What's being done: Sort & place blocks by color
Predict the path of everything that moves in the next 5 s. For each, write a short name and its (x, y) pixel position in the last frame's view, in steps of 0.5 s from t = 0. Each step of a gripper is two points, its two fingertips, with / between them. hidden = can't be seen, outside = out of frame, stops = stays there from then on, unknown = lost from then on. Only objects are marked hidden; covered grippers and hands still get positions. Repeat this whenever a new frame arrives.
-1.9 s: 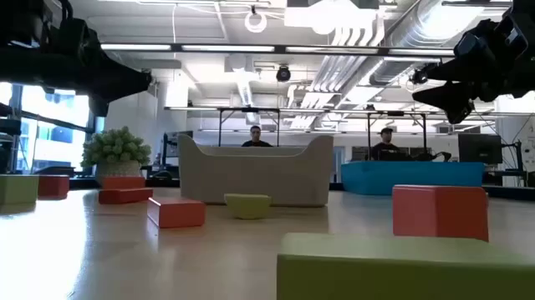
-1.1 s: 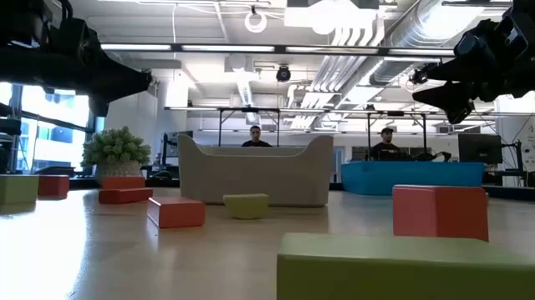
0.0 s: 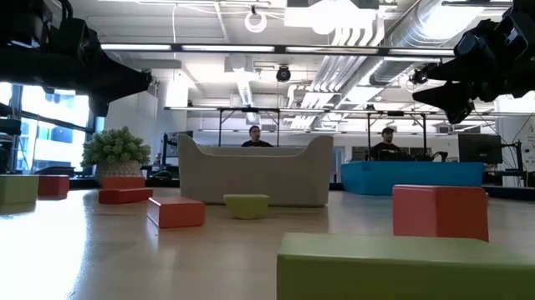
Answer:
robot's right gripper: (425, 78)/(413, 98) (425, 78)/(413, 98) (425, 78)/(413, 98) (425, 78)/(413, 98) (425, 79)/(413, 98) (414, 71)/(409, 96) (423, 1)/(412, 32) (413, 21)/(419, 48) (405, 56)/(425, 77) (421, 105)/(452, 117) (441, 149)/(477, 152)

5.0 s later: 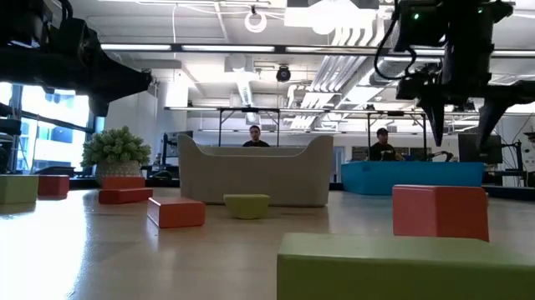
small green block: (475, 198) (475, 198) (475, 198) (475, 198) (475, 198) (474, 198) (439, 176) (387, 127) (389, 134) hidden hidden
robot's left gripper: (149, 86)/(148, 80) (149, 86)/(148, 80) (149, 86)/(148, 80) (149, 86)/(148, 80) (149, 86)/(148, 80) (149, 86)/(148, 80) (149, 86)/(148, 80) (149, 88)/(149, 80) (149, 75)/(149, 66) (148, 72)/(148, 63) (148, 84)/(149, 75)
robot's right gripper: (441, 149)/(477, 152) (455, 177)/(494, 173) (452, 184)/(491, 181) (462, 195)/(503, 192) (459, 207)/(497, 208) (470, 208)/(488, 208) (425, 182)/(440, 183) (371, 125)/(382, 127) (376, 120)/(384, 121) (391, 165)/(400, 165) (391, 181)/(403, 179)

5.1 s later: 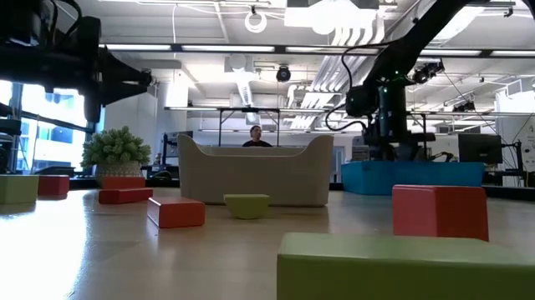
orange-red block: (123, 185) (123, 185) (123, 185) (123, 185) (123, 185) (123, 185) (123, 185) (114, 167) (91, 121) (14, 75) hidden
robot's left gripper: (147, 90)/(149, 80) (146, 82)/(149, 69) (141, 99)/(147, 90) (144, 127)/(149, 120) (135, 158)/(141, 154) (126, 176)/(132, 176) (122, 190)/(125, 192) (123, 181)/(125, 181) (115, 130)/(117, 126) outside outside
robot's right gripper: (388, 178)/(403, 177) (372, 144)/(387, 146) (347, 105)/(361, 110) (339, 102)/(354, 107) (338, 101)/(353, 107) (339, 101)/(353, 107) (338, 101)/(353, 107) (334, 99)/(348, 105) (324, 91)/(336, 100) (324, 71)/(332, 87) (364, 62)/(367, 82)

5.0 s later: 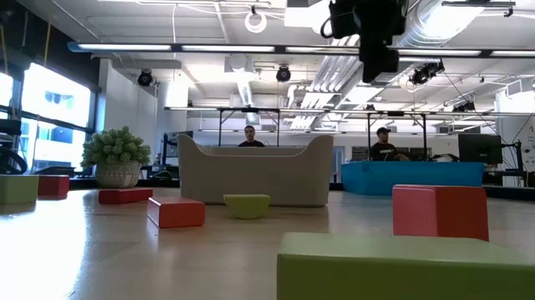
flat red block: hidden hidden hidden hidden hidden hidden hidden hidden (413, 139) (313, 87) (268, 95)
robot's left gripper: outside outside outside outside outside outside outside outside (72, 16)/outside (158, 54)/(161, 20) (184, 96)/(191, 78)
robot's right gripper: (364, 62)/(367, 82) (442, 45)/(427, 70) (521, 37)/(472, 64) outside/(523, 106) outside outside outside outside (451, 161)/(433, 163) (307, 82)/(304, 87) (264, 100)/(266, 105)

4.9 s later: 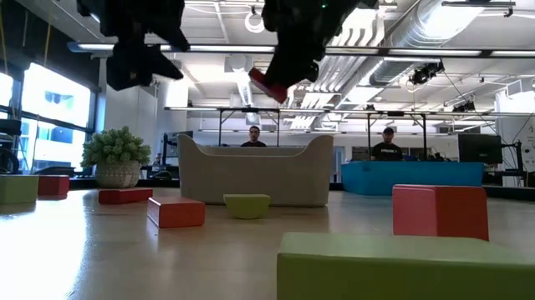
flat red block: (268, 86) (267, 131) hidden hidden hidden hidden hidden hidden hidden hidden hidden
robot's left gripper: (187, 83)/(193, 61) (175, 123)/(182, 116) (178, 124)/(183, 122) (178, 122)/(183, 123) (157, 130)/(163, 133) (140, 138)/(148, 139) (95, 144)/(107, 145) (44, 143)/(61, 142) (26, 148)/(45, 148) (29, 157)/(49, 158) (20, 173)/(40, 175)
robot's right gripper: (265, 88)/(268, 93) (266, 140)/(269, 144) (263, 142)/(272, 148) (252, 125)/(265, 135) (237, 64)/(249, 76) (254, 47)/(264, 55) (264, 52)/(270, 59) stops

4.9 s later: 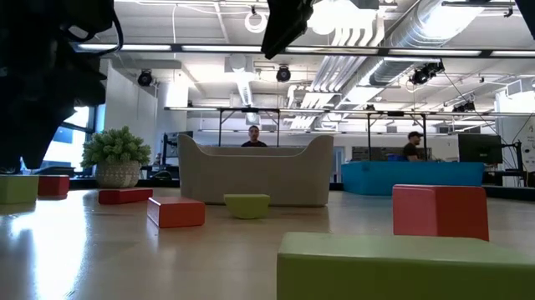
green cube block: (15, 189) (14, 189) (42, 168) (114, 111) (175, 39) hidden hidden hidden (228, 2) (261, 45) (303, 98)
robot's left gripper: (22, 170)/(42, 172) (10, 187)/(27, 193) (32, 183)/(38, 185) (125, 118)/(131, 108) (182, 54)/(184, 38) (209, 10)/outside outside outside (221, 12)/outside (221, 28)/outside (219, 38)/(218, 13)
robot's right gripper: (265, 53)/(268, 58) (265, 53)/(268, 58) (264, 53)/(268, 58) (261, 42)/(263, 53) (233, 7)/(234, 22) outside/(222, 3) outside outside outside/(222, 3) (256, 49)/(260, 50) (303, 105)/(308, 105)

